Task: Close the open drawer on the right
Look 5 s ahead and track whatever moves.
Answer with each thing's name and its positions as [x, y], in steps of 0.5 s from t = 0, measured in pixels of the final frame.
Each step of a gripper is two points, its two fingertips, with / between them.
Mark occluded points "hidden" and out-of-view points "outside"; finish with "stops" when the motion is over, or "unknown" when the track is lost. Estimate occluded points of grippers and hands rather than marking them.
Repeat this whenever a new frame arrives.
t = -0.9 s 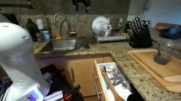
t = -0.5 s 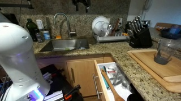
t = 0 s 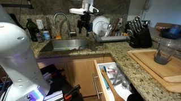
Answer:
wooden drawer with metal handle: [113, 84] [113, 84] [113, 84] [113, 84] [113, 84] [118, 84] [122, 84] [125, 85] [127, 85] stops
gripper: [88, 37]/[81, 34] [86, 48]/[79, 44] [82, 68]/[78, 62] [85, 69]/[82, 64] [96, 73]/[92, 67] [101, 71]/[98, 66] [121, 59]/[116, 54] [113, 62]/[109, 56] [108, 69]/[104, 64] [117, 66]/[113, 60] [119, 67]/[114, 61]

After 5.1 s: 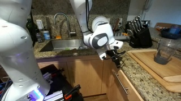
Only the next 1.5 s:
wooden drawer with metal handle: [127, 85] [129, 85] [130, 85] [131, 85]
gripper: [119, 67]/[114, 61] [117, 70]/[112, 65] [119, 69]/[115, 63] [120, 70]/[116, 65]

